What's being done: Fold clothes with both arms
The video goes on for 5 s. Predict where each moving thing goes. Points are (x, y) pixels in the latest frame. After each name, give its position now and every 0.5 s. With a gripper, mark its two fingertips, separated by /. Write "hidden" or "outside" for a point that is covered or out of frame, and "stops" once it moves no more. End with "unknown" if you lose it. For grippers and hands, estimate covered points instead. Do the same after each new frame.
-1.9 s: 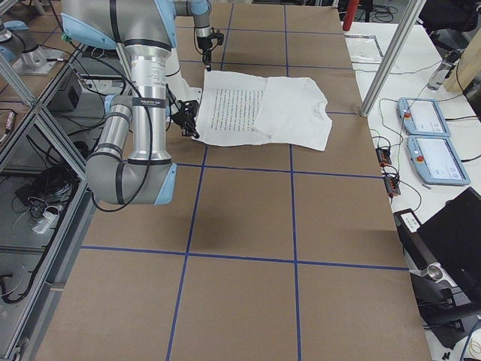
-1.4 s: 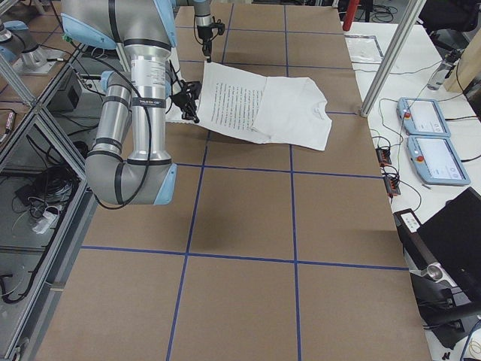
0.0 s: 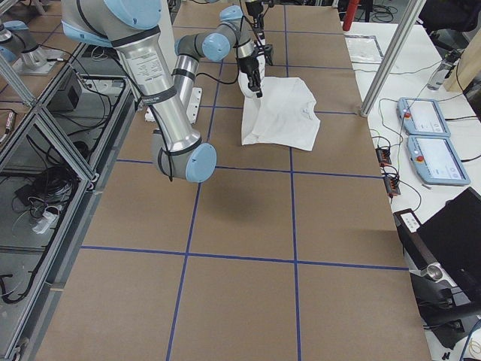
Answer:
white printed T-shirt: (277, 108) (280, 110) (283, 113) (283, 113) (283, 113) (283, 113) (283, 113) (283, 113) (283, 113) (283, 99) (294, 87)
robot's left gripper: (262, 40)/(262, 40) (287, 56)/(287, 56) (296, 70)/(296, 70) (297, 73)/(297, 73) (293, 62)/(290, 68) (269, 63)/(266, 71) (259, 73)/(257, 79) (259, 79)/(258, 83) (259, 79)/(259, 80) (280, 65)/(279, 66) (317, 56)/(317, 57)
robot's right gripper: (260, 97)/(260, 97) (292, 112)/(292, 112) (305, 135)/(305, 135) (303, 139)/(303, 140) (304, 130)/(305, 138) (301, 125)/(303, 137) stops

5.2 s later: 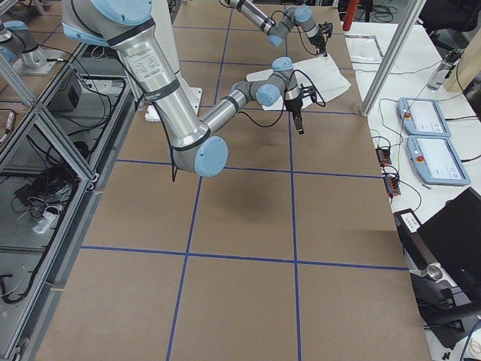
white printed T-shirt: (299, 83) (300, 84) (302, 85) (302, 86) (303, 86) (303, 86) (303, 85) (297, 91) (288, 102) (285, 106) (285, 107)
robot's left gripper: (326, 58)/(326, 58) (330, 53)/(329, 59) (328, 47)/(325, 57) stops
robot's right gripper: (300, 122)/(302, 134) (300, 113)/(301, 125) (305, 92)/(302, 104) (300, 95)/(297, 105) (300, 99)/(298, 109) (300, 102)/(298, 111) (298, 105)/(298, 105) (294, 105)/(294, 105) (272, 114)/(272, 115) (269, 116)/(269, 121) (287, 98)/(285, 110)

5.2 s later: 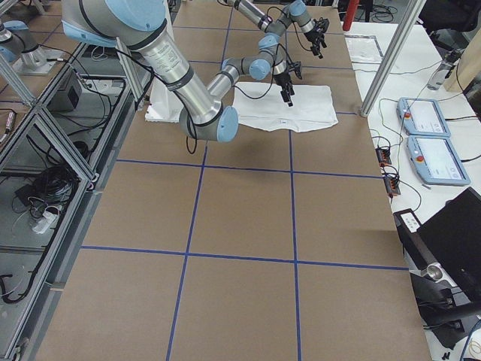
robot's right gripper: (292, 96)/(291, 107) (296, 101)/(294, 110) (293, 107)/(292, 115) (291, 109)/(292, 115) (289, 118)/(291, 122) (290, 131)/(294, 135) (288, 107)/(291, 115) (298, 100)/(301, 110) (307, 111)/(310, 120) (306, 123)/(310, 130) (310, 133)/(315, 139)

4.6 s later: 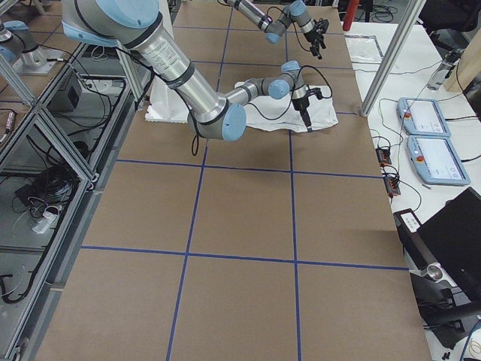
robot's left gripper: (324, 51)/(320, 60) (323, 52)/(319, 61) (313, 51)/(310, 58) (279, 50)/(275, 53) (255, 64)/(252, 67) (253, 81)/(251, 86) (253, 81)/(251, 87) (250, 80)/(249, 87) (247, 82)/(246, 88) (243, 82)/(242, 87) (241, 82)/(239, 87)
robot's right gripper: (307, 125)/(310, 132) (311, 128)/(315, 134) (296, 101)/(298, 113) (265, 97)/(263, 112) (251, 95)/(248, 110) stops

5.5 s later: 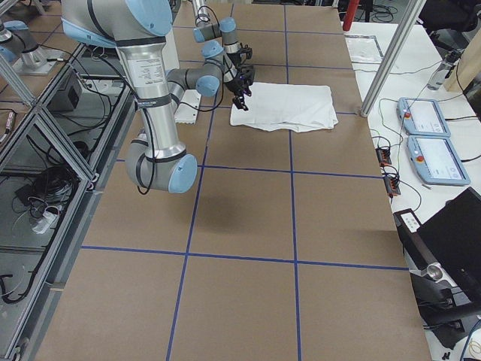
robot's right gripper: (250, 95)/(247, 110) (250, 95)/(247, 110) (250, 95)/(247, 110) (250, 96)/(247, 111) (250, 100)/(245, 115) (247, 107)/(237, 119) (246, 111)/(236, 121) (243, 112)/(233, 122) stops

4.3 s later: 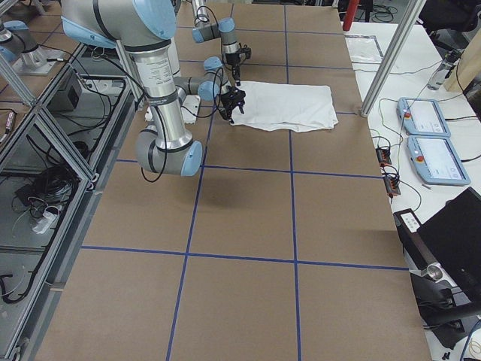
white printed T-shirt: (285, 107) (285, 106) (286, 106) (286, 106) (286, 106) (287, 105) (280, 105) (267, 104) (255, 104) (259, 105) (263, 107)
robot's left gripper: (239, 87)/(239, 87) (239, 87)/(239, 87) (239, 86)/(239, 87) (239, 86)/(239, 86) (239, 86)/(239, 86) (238, 85)/(238, 85) (232, 72)/(232, 72) (219, 51)/(219, 51) (230, 56)/(230, 56) (251, 65)/(251, 65) (270, 77)/(270, 78)
robot's right gripper: (242, 114)/(233, 123) (243, 115)/(234, 123) (242, 113)/(237, 118) (244, 112)/(237, 119) (244, 112)/(238, 118) (243, 114)/(242, 115) (234, 97)/(233, 98) (221, 86)/(220, 87) (229, 86)/(228, 87) (247, 89)/(246, 90) (265, 98)/(264, 99)

